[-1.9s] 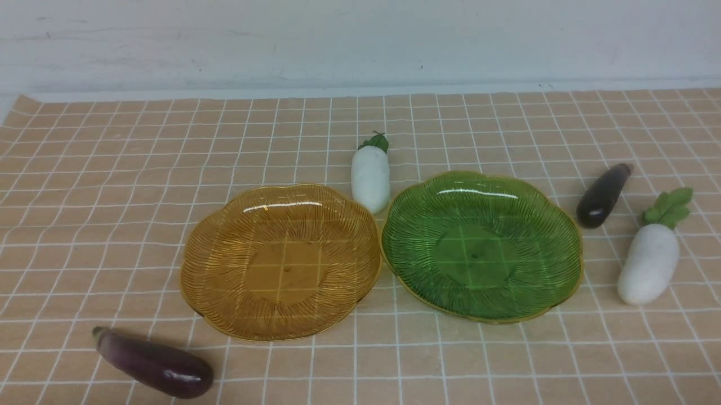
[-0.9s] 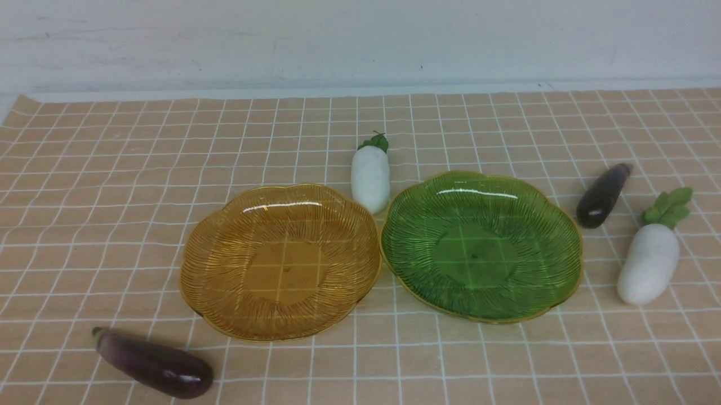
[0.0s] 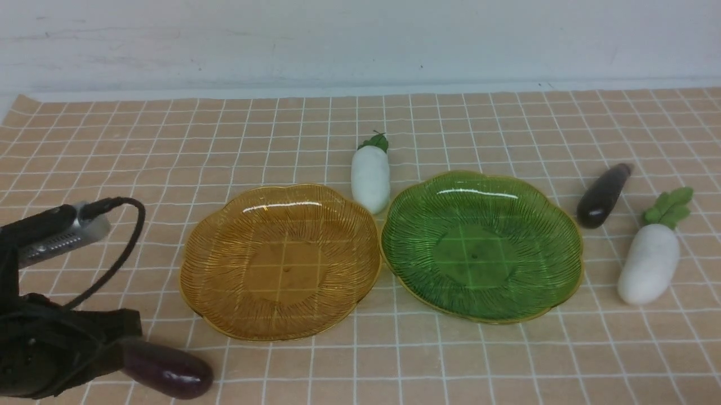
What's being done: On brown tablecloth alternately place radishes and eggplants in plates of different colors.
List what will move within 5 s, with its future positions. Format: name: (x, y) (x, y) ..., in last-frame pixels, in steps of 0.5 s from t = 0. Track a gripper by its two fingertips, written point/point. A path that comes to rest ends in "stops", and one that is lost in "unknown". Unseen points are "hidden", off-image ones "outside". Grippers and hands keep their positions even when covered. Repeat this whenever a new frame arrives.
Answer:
large purple eggplant: (154, 363) (154, 363) (154, 363) (188, 317) (224, 267) (253, 227) (243, 248) (244, 256) (251, 258) (261, 260) (252, 260)
slim dark eggplant: (603, 196) (603, 196) (603, 196) (603, 196) (603, 196) (603, 196) (603, 196) (605, 177) (608, 148) (415, 177) (306, 270)
robot's left gripper: (106, 352)/(107, 352) (115, 363)/(143, 339) (109, 374)/(151, 331) (116, 361)/(135, 345) (215, 176)/(234, 174) (254, 228)/(293, 237) (252, 222)/(275, 227) (231, 186)/(231, 186) (198, 191)/(198, 191) (186, 190)/(186, 190) (192, 188)/(192, 188)
robot's right gripper: outside outside (715, 318)/(715, 318) (716, 317)/(716, 317) outside (664, 172)/(681, 177) (603, 184)/(648, 199) (584, 192)/(614, 206) (546, 106)/(567, 117) (323, 196)/(346, 201) (281, 226)/(328, 236)

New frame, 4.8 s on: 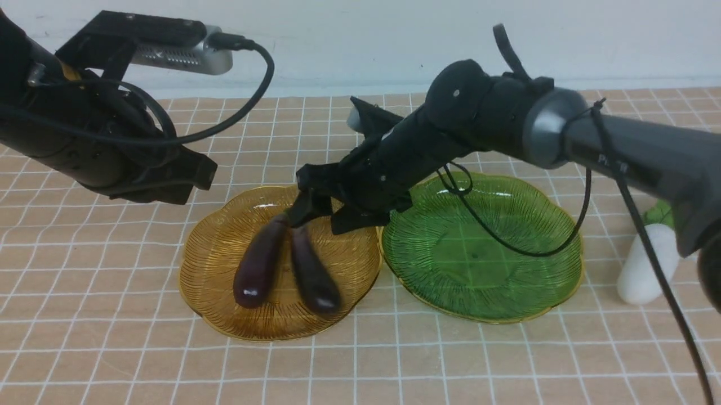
large purple eggplant: (260, 261) (235, 258) (257, 266) (256, 265) (259, 266) (265, 269) (258, 266) (258, 266) (269, 270) (259, 267) (267, 269)
slim dark eggplant: (312, 269) (295, 271) (311, 275) stops
white radish with small leaves: (371, 175) (371, 175) (371, 175) (371, 175) (368, 168) (383, 147) (421, 162) (437, 245) (431, 242) stops
white radish with large leaves: (653, 251) (653, 251) (653, 251) (653, 251) (653, 251) (653, 251) (653, 251) (653, 251) (653, 251) (649, 240) (514, 191)
robot's left gripper: (190, 190)/(190, 190) (246, 158)/(246, 158) (354, 124)/(360, 124) (353, 176)/(394, 178) (375, 178)/(399, 178) (391, 107)/(417, 109) (449, 231)/(479, 246) (438, 180)/(467, 193) (411, 13)/(411, 13) outside (212, 32)/(212, 32)
robot's right gripper: (283, 231)/(322, 237) (372, 143)/(408, 150) (608, 54)/(609, 54) (610, 55)/(610, 55) (605, 54)/(605, 54) (632, 54)/(632, 54) outside (660, 240)/outside (633, 273)/(676, 285) (570, 204)/(611, 216) (491, 234)/(532, 245)

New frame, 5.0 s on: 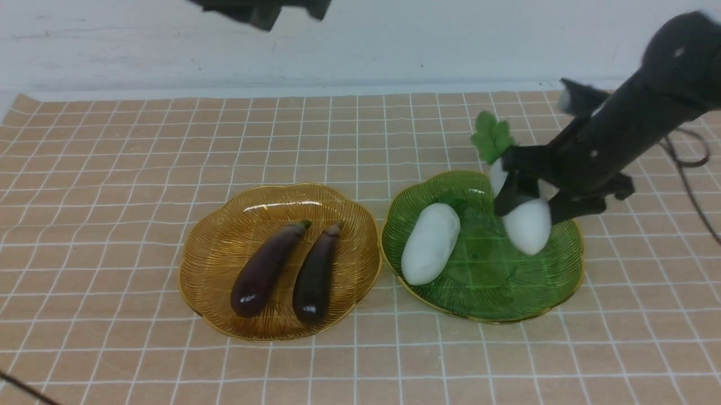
white radish with large leaves: (514, 191) (510, 235) (506, 260) stops
robot's left gripper: (212, 32)/(212, 32) (97, 80)/(97, 80) outside (8, 231)/(8, 231) outside outside outside outside stops
robot's right gripper: (491, 234)/(532, 245) (509, 176)/(548, 181) outside outside outside outside outside outside outside outside outside

